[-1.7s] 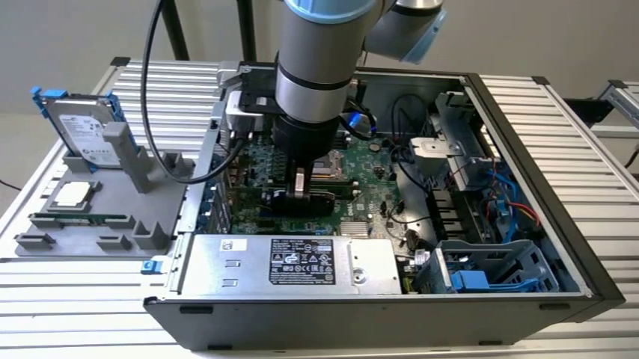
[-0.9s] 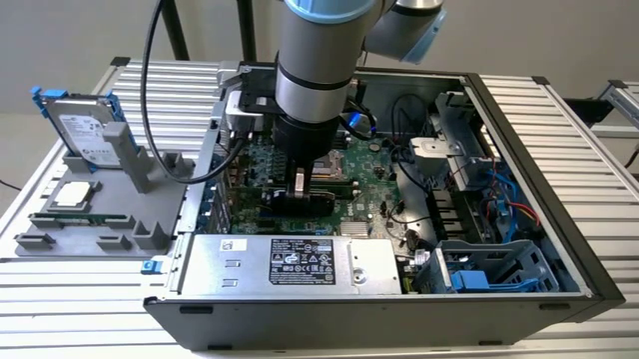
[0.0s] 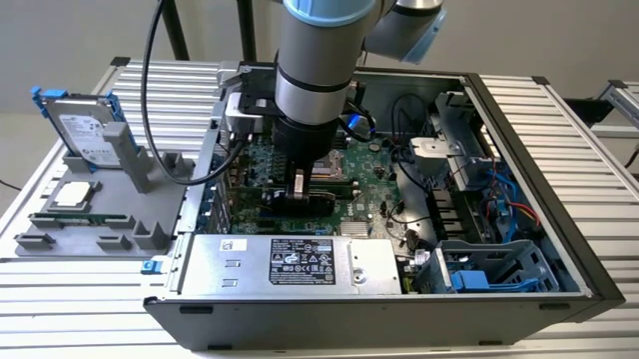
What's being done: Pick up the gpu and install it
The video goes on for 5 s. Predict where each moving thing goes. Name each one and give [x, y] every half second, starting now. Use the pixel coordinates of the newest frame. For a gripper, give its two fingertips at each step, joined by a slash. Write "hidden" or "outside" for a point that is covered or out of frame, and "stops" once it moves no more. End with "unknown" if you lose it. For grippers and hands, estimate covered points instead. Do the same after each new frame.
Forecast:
gripper: [291, 203]/[291, 203] [292, 177]/[291, 223] [292, 174]/[292, 220] [293, 164]/[292, 211] [293, 155]/[292, 201] [292, 182]/[292, 182] stops

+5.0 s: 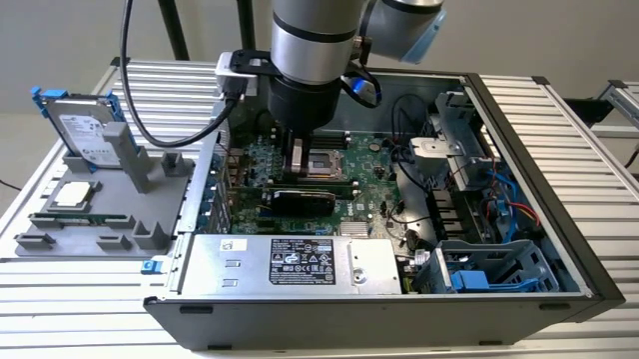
gripper: [289, 182]/[289, 182] [285, 182]/[285, 182] [282, 181]/[282, 181] [280, 181]/[280, 181] [280, 179]/[280, 179] [278, 178]/[278, 178] [272, 176]/[272, 176] [267, 175]/[267, 175] [265, 175]/[265, 175] [261, 174]/[261, 174] [259, 174]/[259, 174]

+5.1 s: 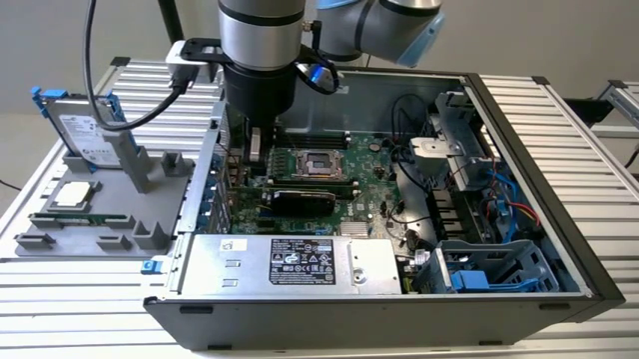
gripper: [259, 174]/[259, 174] [256, 173]/[256, 173] [255, 173]/[255, 173] [254, 173]/[254, 173] [251, 173]/[251, 173] [249, 173]/[249, 173] [246, 173]/[246, 173] stops

